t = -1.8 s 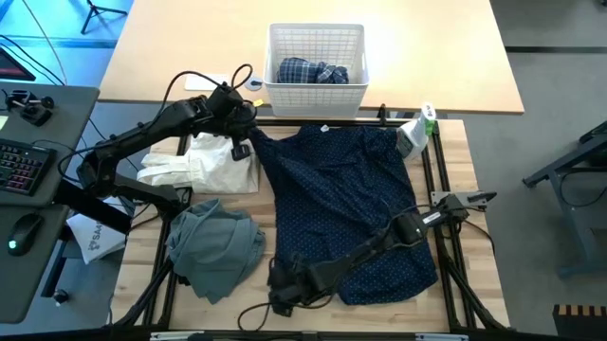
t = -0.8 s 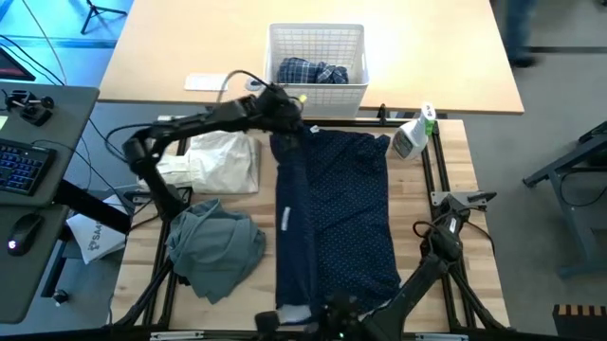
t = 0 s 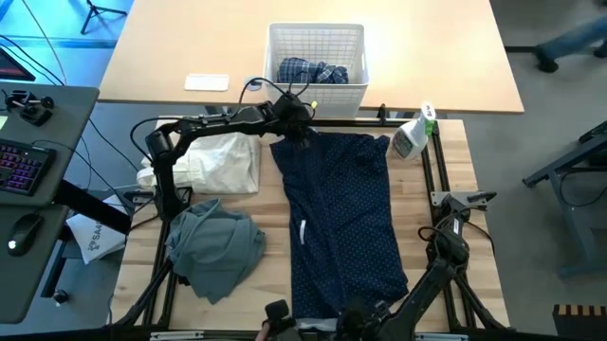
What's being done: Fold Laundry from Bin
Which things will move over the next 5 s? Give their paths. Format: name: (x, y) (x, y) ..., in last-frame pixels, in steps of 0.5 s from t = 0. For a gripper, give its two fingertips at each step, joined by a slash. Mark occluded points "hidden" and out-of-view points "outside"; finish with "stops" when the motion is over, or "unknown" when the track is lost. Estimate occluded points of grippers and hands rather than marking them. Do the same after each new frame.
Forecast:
robot's left gripper: (305, 127)/(308, 133) (279, 123)/(281, 131) (261, 118)/(264, 124) (260, 150)/(262, 156) (279, 151)/(281, 156) (297, 146)/(300, 151) (311, 150)/(311, 150) (286, 102)/(286, 102) (270, 73)/(270, 73) (310, 98)/(310, 98) (298, 89)/(298, 89)
robot's right gripper: (347, 318)/(347, 318) (365, 319)/(366, 319) (377, 298)/(385, 294) (349, 316)/(359, 312) (359, 311)/(359, 311) (367, 311)/(367, 311) (364, 297)/(364, 297) (351, 318)/(351, 318) (335, 307)/(335, 307) (368, 324)/(368, 324) (367, 325)/(367, 325)

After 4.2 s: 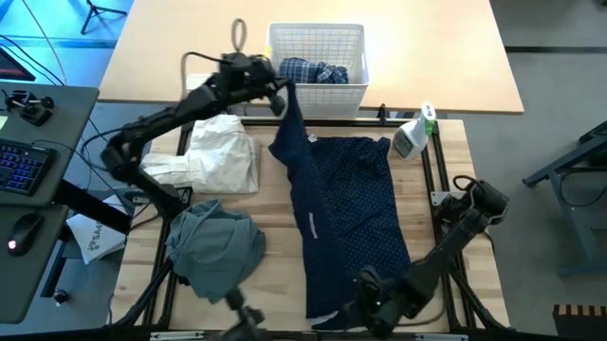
navy polka-dot shirt: (344, 220) (347, 221) (350, 222) (353, 224) stops
robot's left gripper: (289, 79)/(289, 79) (314, 105)/(314, 105) (284, 72)/(284, 72) (312, 94)/(312, 94) (327, 113)/(327, 113) (331, 121)/(331, 122) (305, 126)/(305, 127) (320, 133)/(324, 138) (327, 140)/(332, 147) (297, 151)/(298, 153) (278, 152)/(282, 158)
robot's right gripper: (354, 307)/(354, 307) outside (360, 294)/(360, 294) (364, 316)/(364, 316) (387, 311)/(387, 311) (390, 305)/(390, 305) (389, 308)/(389, 308) (387, 302)/(387, 302) (383, 304)/(383, 304) (377, 309)/(378, 309) (364, 304)/(373, 302)

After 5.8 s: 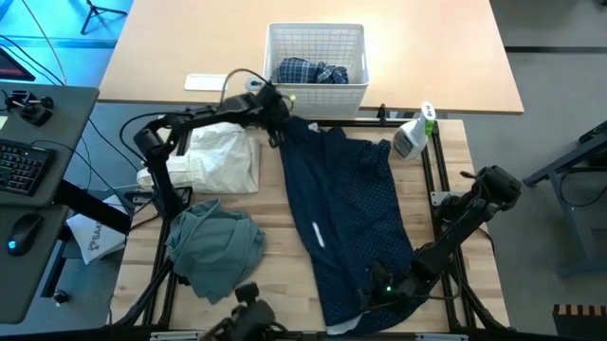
navy polka-dot shirt: (349, 224) (341, 215) (337, 211) (342, 225) (346, 235) (346, 235) (346, 235) (346, 235) (344, 238) (340, 244) (340, 244)
robot's left gripper: (280, 125)/(280, 125) (270, 118)/(271, 121) (271, 121)/(273, 127) (294, 144)/(294, 151) (298, 145)/(298, 152) (290, 153)/(290, 160) (294, 158)/(297, 164) (284, 163)/(285, 170) (276, 161)/(276, 168) (260, 144)/(263, 150) (255, 139)/(259, 145)
robot's right gripper: (358, 308)/(366, 307) (360, 307)/(369, 306) (353, 260)/(362, 261) (370, 305)/(374, 305) (370, 215)/(377, 215) (361, 169)/(371, 167) (375, 178)/(378, 171) (376, 168)/(376, 168) (386, 142)/(386, 142) (310, 164)/(310, 164) (318, 167)/(319, 167)

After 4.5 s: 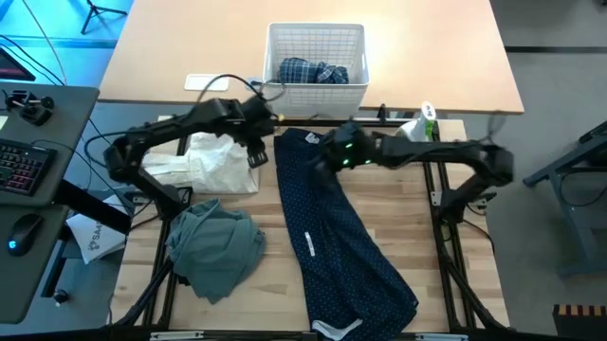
robot's left gripper: (260, 144)/(263, 150) (255, 139)/(259, 145) (261, 145)/(265, 151) (261, 151)/(264, 157) (263, 155)/(266, 161) (264, 156)/(268, 162) (264, 156)/(268, 162) (264, 156)/(268, 161) (264, 155)/(268, 161) (264, 156)/(268, 161) (276, 158)/(279, 163)
robot's right gripper: (310, 164)/(310, 164) (318, 167)/(319, 167) (329, 151)/(340, 149) (328, 150)/(329, 150) (338, 153)/(339, 152) (353, 147)/(363, 144) (347, 159)/(354, 156) (342, 134)/(342, 133) (328, 117)/(328, 116) (334, 107)/(341, 97) (346, 174)/(351, 166)

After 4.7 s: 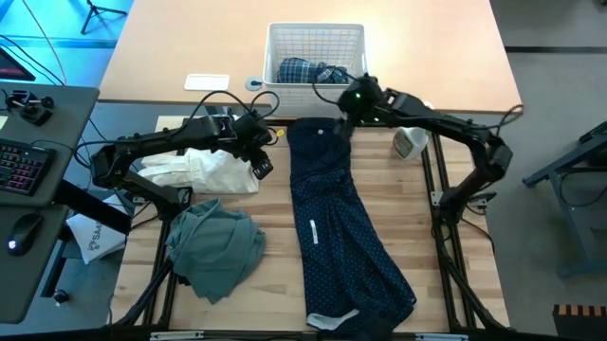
robot's left gripper: (264, 156)/(268, 161) (293, 161)/(296, 166) (303, 173)/(307, 178) (311, 175)/(311, 175) (333, 140)/(333, 140) (315, 138)/(315, 138) (315, 140)/(315, 140) (317, 146)/(317, 146) (325, 129)/(325, 129) (312, 131)/(312, 131) (308, 137)/(308, 137)
robot's right gripper: (334, 122)/(341, 113) (360, 198)/(364, 193) (380, 226)/(386, 223) (390, 234)/(394, 229) (385, 231)/(391, 226) (382, 260)/(389, 256) (396, 283)/(406, 280) (401, 282)/(402, 282) (411, 284)/(411, 284) (363, 297)/(363, 297) (357, 311)/(361, 303)

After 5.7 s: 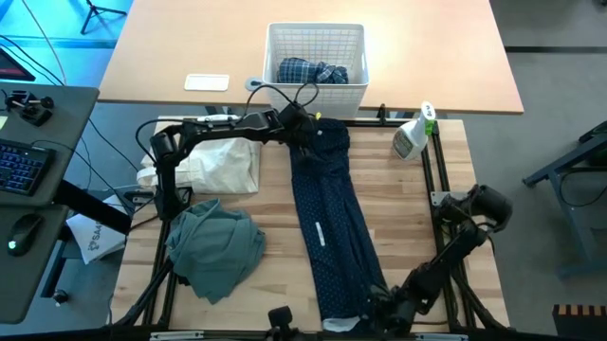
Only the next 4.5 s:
robot's left gripper: (306, 138)/(306, 138) (301, 133)/(301, 134) (311, 137)/(314, 142) (322, 143)/(325, 150) (322, 126)/(322, 126) (315, 124)/(316, 126) (324, 137)/(325, 141) (313, 137)/(314, 138) (332, 150)/(333, 151) (310, 175)/(310, 175)
robot's right gripper: (377, 324)/(377, 324) (379, 327)/(380, 326) (372, 301)/(373, 300) (369, 302)/(369, 301) (374, 309)/(375, 308) (376, 310)/(376, 309) (361, 293)/(362, 293) (371, 311)/(371, 310) (384, 322)/(384, 322) (379, 318)/(379, 318)

